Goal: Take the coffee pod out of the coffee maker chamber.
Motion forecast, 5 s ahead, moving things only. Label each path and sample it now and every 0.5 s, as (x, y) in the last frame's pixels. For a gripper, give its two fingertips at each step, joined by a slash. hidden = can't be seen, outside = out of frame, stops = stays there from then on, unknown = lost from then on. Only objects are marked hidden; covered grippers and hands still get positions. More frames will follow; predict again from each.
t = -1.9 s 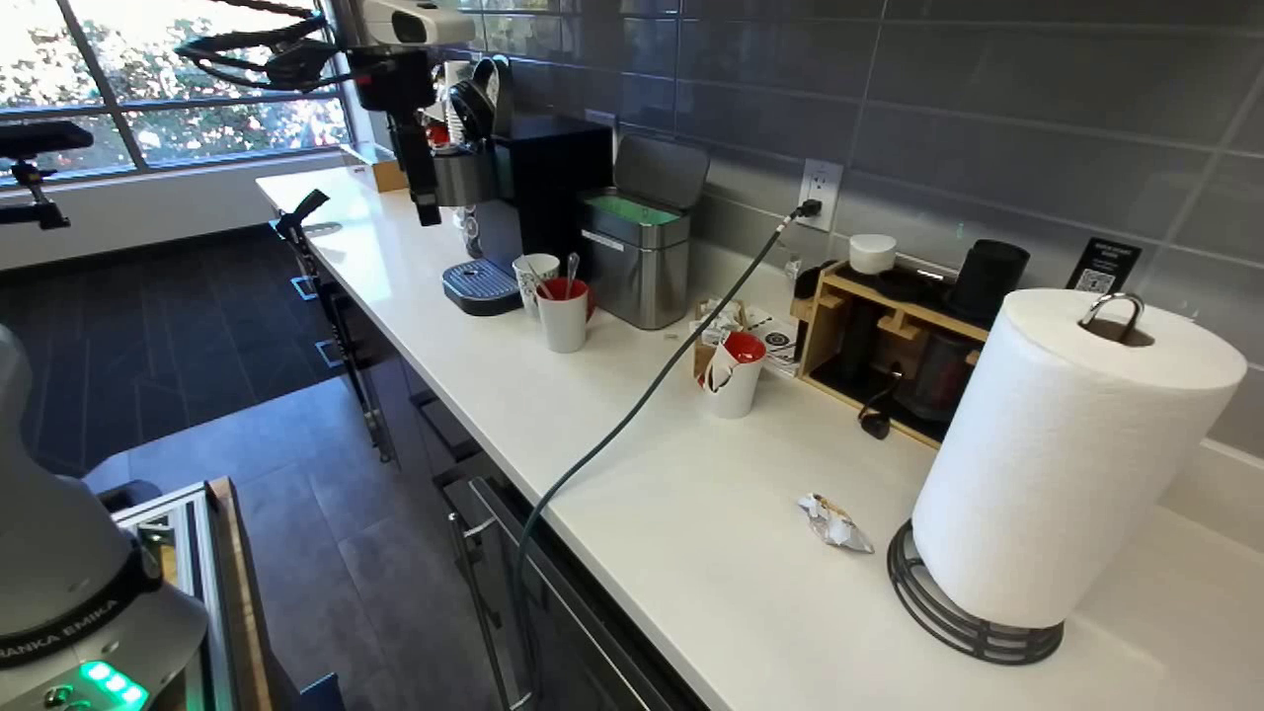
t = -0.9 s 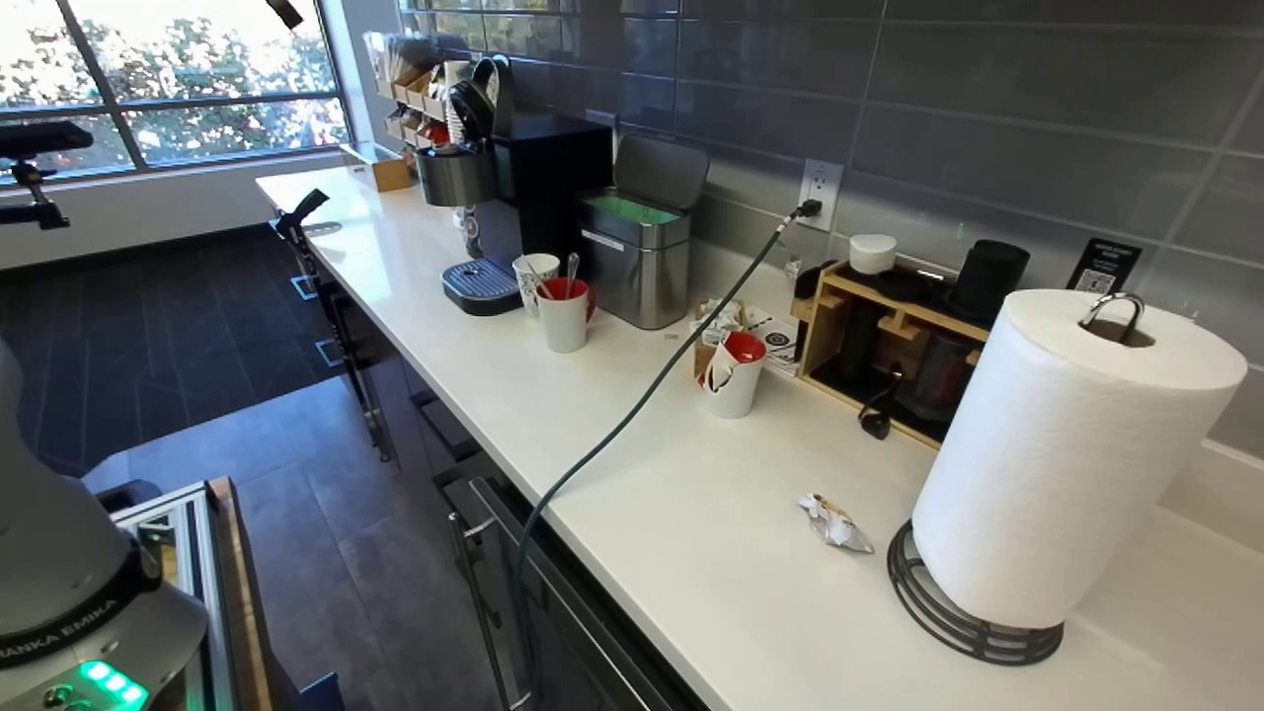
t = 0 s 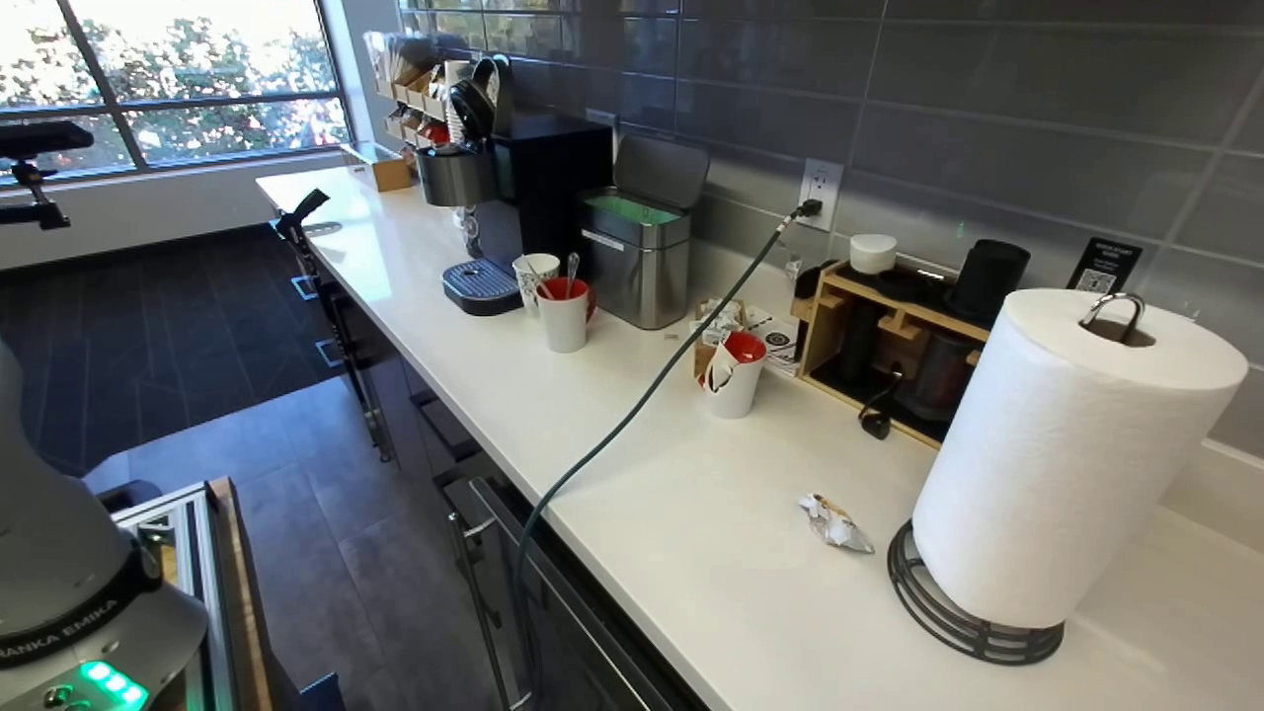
gripper: outside outside (363, 4)/(331, 10) (365, 52)/(334, 50) (365, 46)/(334, 44) (385, 55)/(363, 57) (370, 112)/(362, 109) (394, 142)/(386, 126) (402, 138)/(391, 124) (423, 142)/(407, 134) (438, 148)/(422, 139)

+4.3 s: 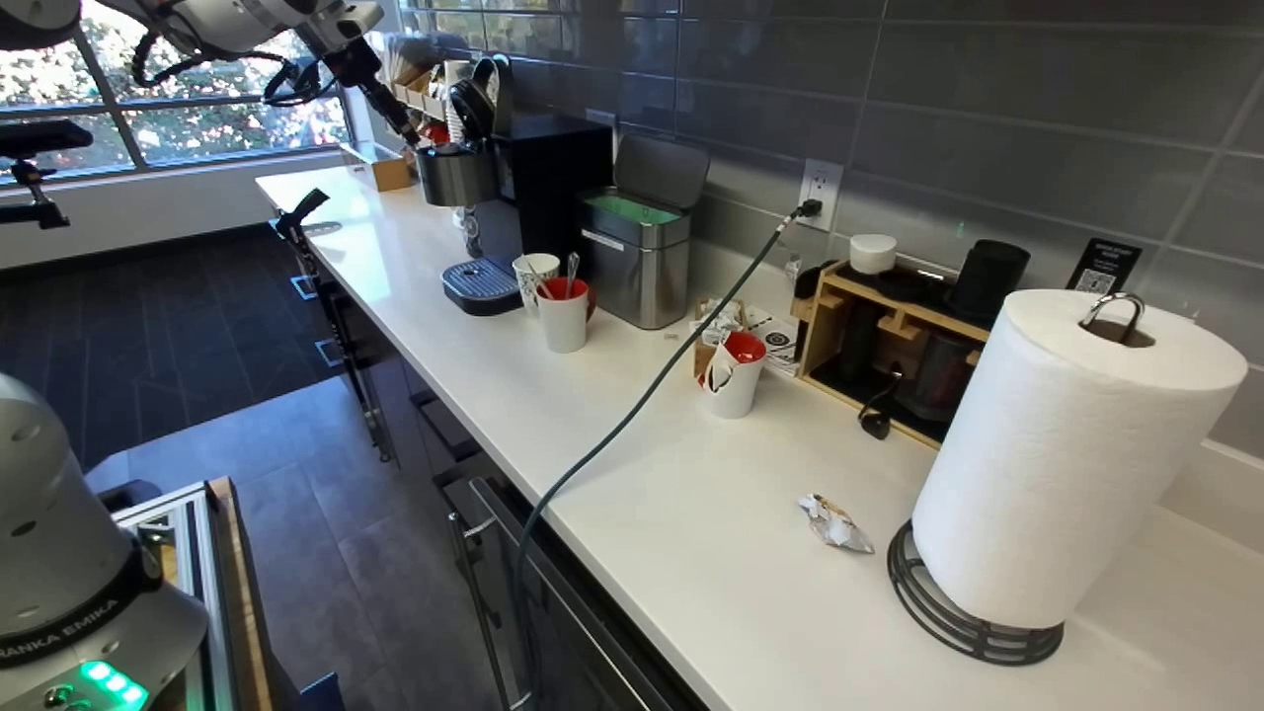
white coffee pod: (446, 152) (446, 152) (446, 152) (446, 152) (446, 152) (446, 152) (446, 152) (446, 148) (434, 131) (412, 106) (423, 127)
gripper: (417, 141)/(404, 131) (427, 144)/(411, 136) (450, 151)/(434, 142) (450, 141)/(434, 129) (450, 140)/(433, 129) (455, 144)/(439, 134) (459, 151)/(448, 145) (459, 151)/(449, 146) (457, 109)/(449, 103) (424, 102)/(419, 99) (442, 118)/(430, 107)

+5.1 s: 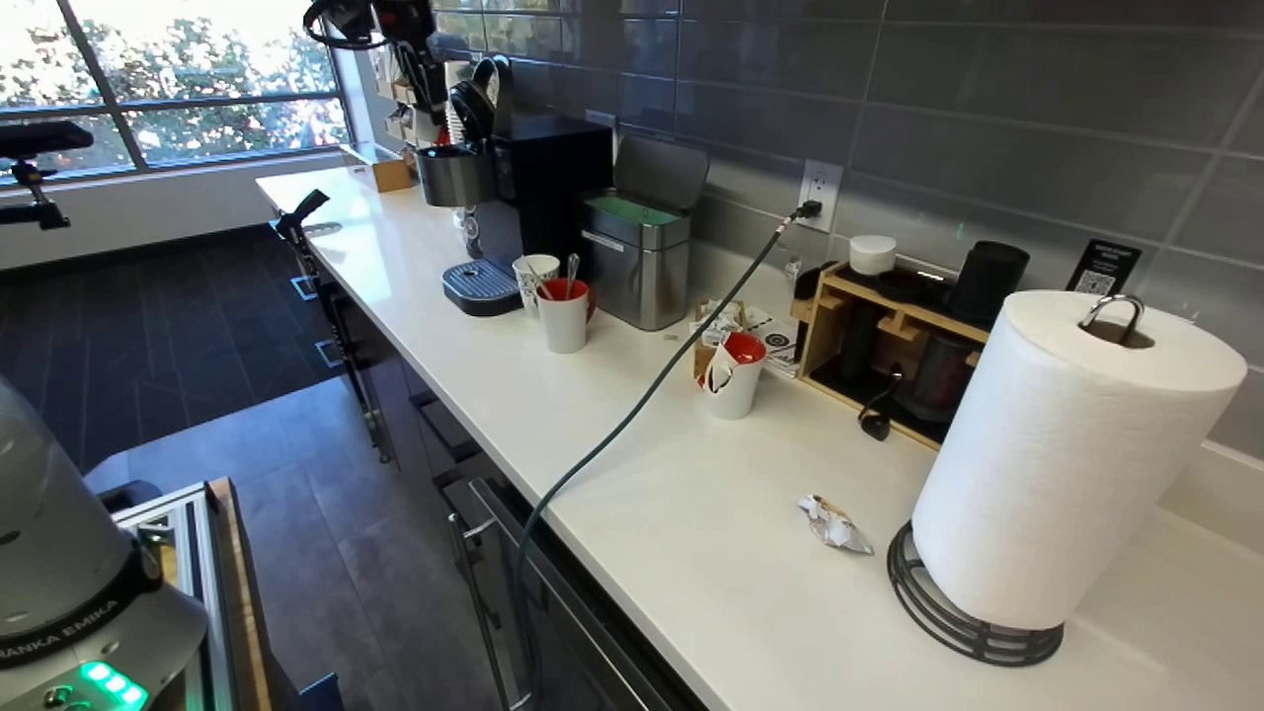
white coffee pod: (425, 130) (399, 209) (379, 289) (391, 342) (449, 352) (524, 353) (548, 357) (535, 372) (535, 384) stops
gripper: (442, 122)/(429, 110) (412, 189)/(400, 173) (393, 289)/(394, 273) (407, 354)/(416, 336) (433, 349)/(444, 330) (534, 357)/(542, 333) (559, 353)/(564, 333) (532, 371)/(541, 353) (533, 384)/(547, 365) (532, 394)/(552, 370) (541, 370)/(569, 339)

